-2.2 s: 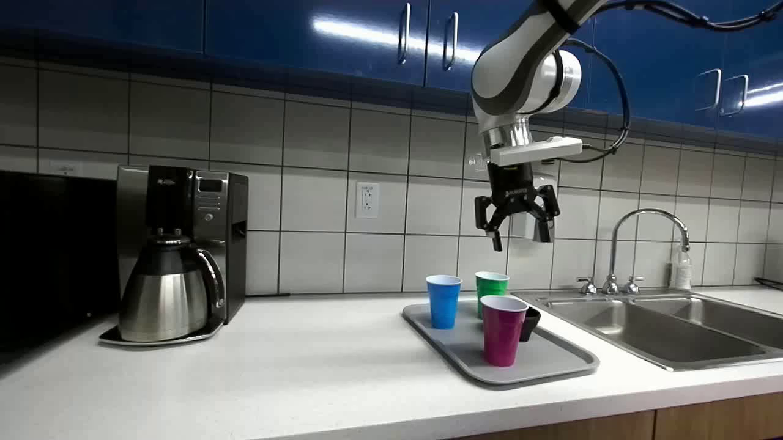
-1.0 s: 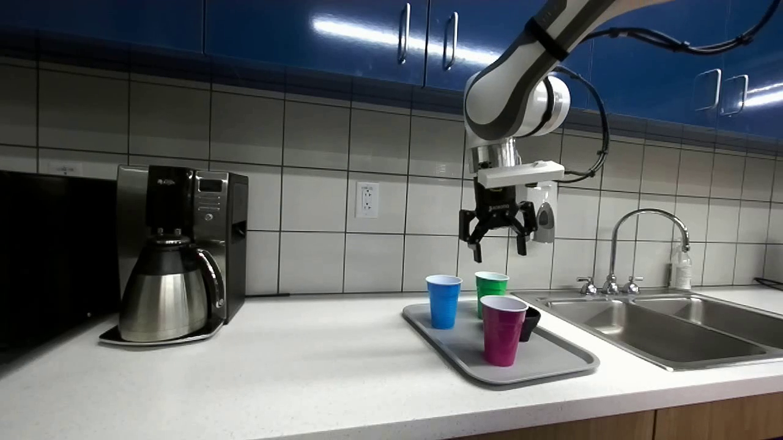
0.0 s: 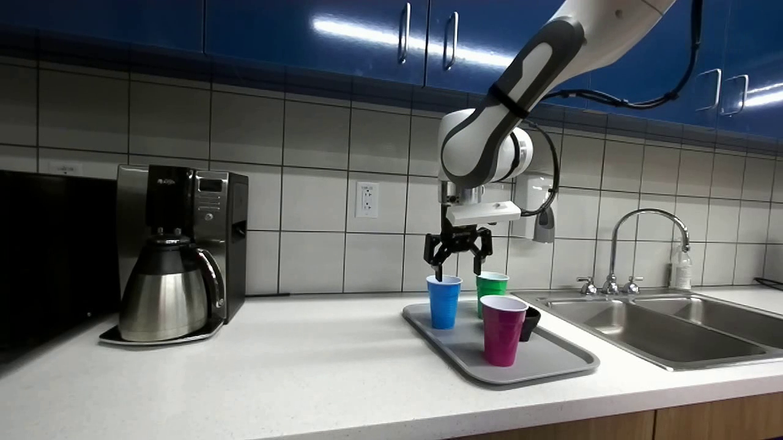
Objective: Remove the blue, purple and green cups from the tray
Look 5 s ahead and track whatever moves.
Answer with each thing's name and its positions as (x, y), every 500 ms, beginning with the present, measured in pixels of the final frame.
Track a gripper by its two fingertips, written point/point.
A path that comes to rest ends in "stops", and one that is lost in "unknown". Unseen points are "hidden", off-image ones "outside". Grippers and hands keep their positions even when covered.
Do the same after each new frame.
blue plastic cup: (444, 301) (444, 301) (444, 301) (444, 301) (445, 301) (441, 300) (431, 293) (422, 283) (407, 283) (389, 291) (380, 304)
gripper: (475, 274)/(441, 280) (462, 272)/(430, 278) (450, 279)/(419, 285) (447, 287)/(417, 294) (439, 292)/(422, 296) (428, 292)/(427, 292) (419, 283)/(418, 283) (409, 272)/(408, 273) (393, 273)/(393, 273) (373, 279)/(372, 279) (365, 294)/(365, 294)

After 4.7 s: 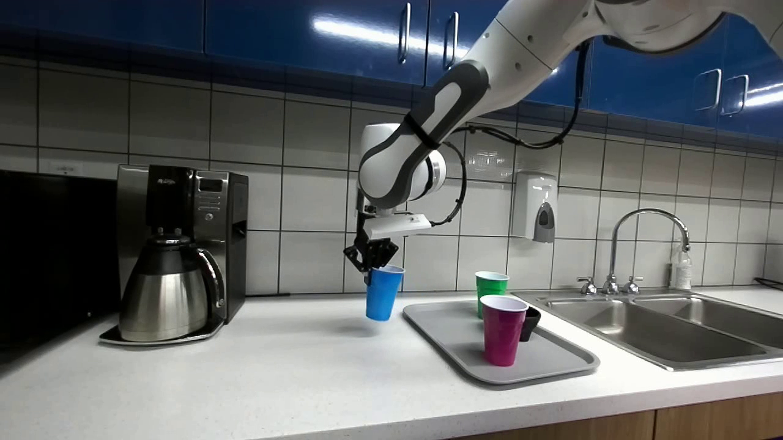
blue plastic cup: (383, 293) (379, 308) stops
gripper: (369, 283)/(368, 283) (365, 299)/(364, 299) (368, 303)/(361, 306) (376, 295)/(351, 305) (376, 277)/(346, 287) (381, 257)/(350, 265) (402, 248)/(372, 256) (427, 249)/(396, 257) (454, 254)/(421, 262) (480, 264)/(445, 274) (500, 275)/(463, 286)

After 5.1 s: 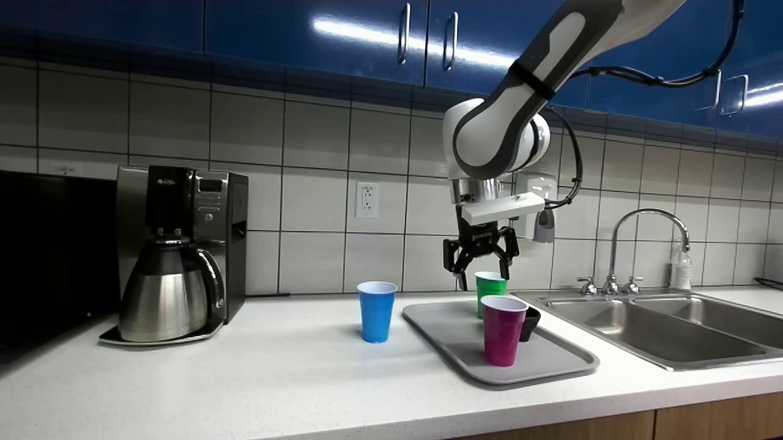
purple plastic cup: (503, 330) (503, 330) (503, 330) (503, 330) (503, 330) (503, 331) (495, 327) (476, 312) (454, 301) (431, 307) (417, 322)
gripper: (503, 278)/(466, 289) (507, 285)/(470, 297) (509, 295)/(470, 306) (505, 305)/(466, 315) (500, 317)/(469, 324) (488, 323)/(480, 324) (483, 321)/(482, 321) (464, 299)/(463, 299) (438, 291)/(437, 291) (415, 297)/(414, 297) (401, 312)/(400, 312)

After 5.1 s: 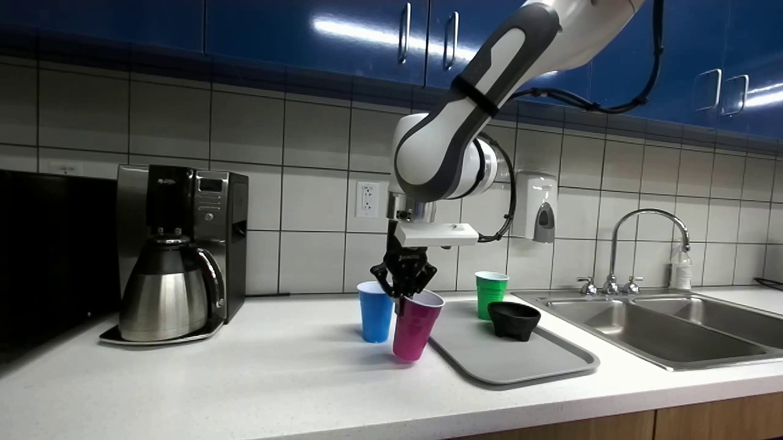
gripper: (401, 314)/(399, 314) (400, 321)/(389, 324) (407, 316)/(373, 323) (404, 304)/(365, 310) (405, 287)/(367, 292) (421, 271)/(385, 276) (442, 265)/(408, 272) (457, 261)/(424, 269) (470, 263)/(438, 271) (476, 262)/(445, 271) (485, 261)/(455, 269)

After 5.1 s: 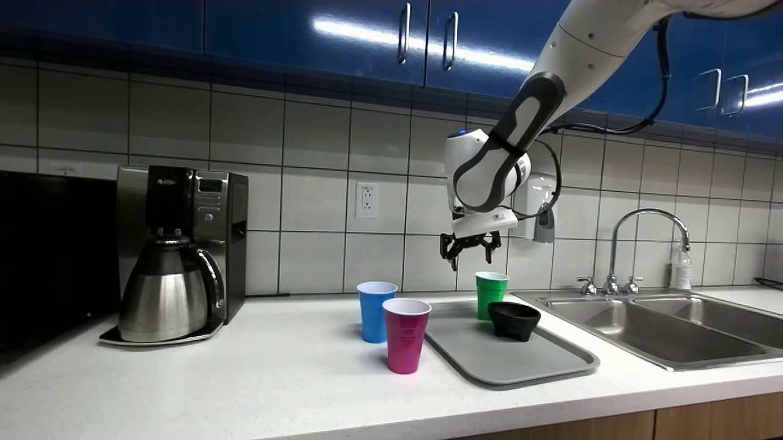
green plastic cup: (491, 295) (491, 295) (491, 295) (491, 295) (491, 295) (491, 295) (493, 295) (489, 293) (485, 281) (492, 272) (508, 269)
gripper: (486, 261)/(456, 269) (495, 262)/(464, 269) (500, 267)/(468, 271) (499, 273)/(467, 275) (498, 276)/(467, 276) (490, 282)/(469, 282) (481, 289)/(478, 289) (477, 285)/(476, 285) (473, 274)/(472, 274) (478, 264)/(477, 264) (495, 262)/(494, 262)

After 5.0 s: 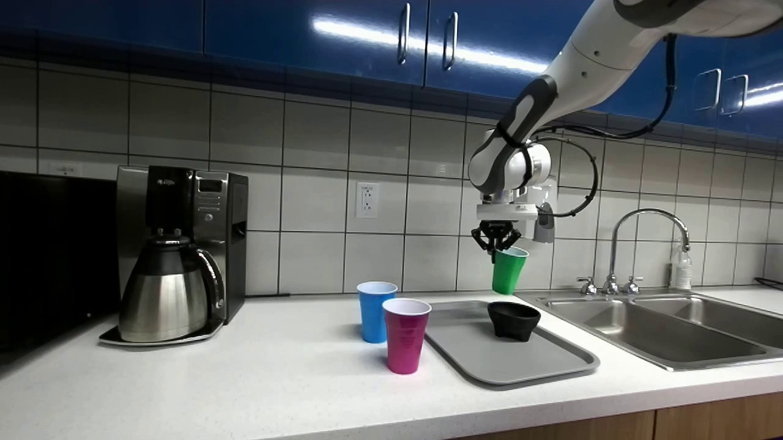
green plastic cup: (508, 269) (528, 272) (543, 278) (556, 286) (570, 295) (576, 301) (577, 308) stops
gripper: (495, 262)/(494, 262) (514, 263)/(513, 263) (535, 270)/(534, 270) (549, 278)/(548, 278) (555, 286)/(554, 286) (560, 292)/(559, 292) (567, 297)/(560, 298) (578, 294)/(551, 297) (582, 281)/(547, 285) (580, 266)/(545, 271) (570, 248)/(534, 252)

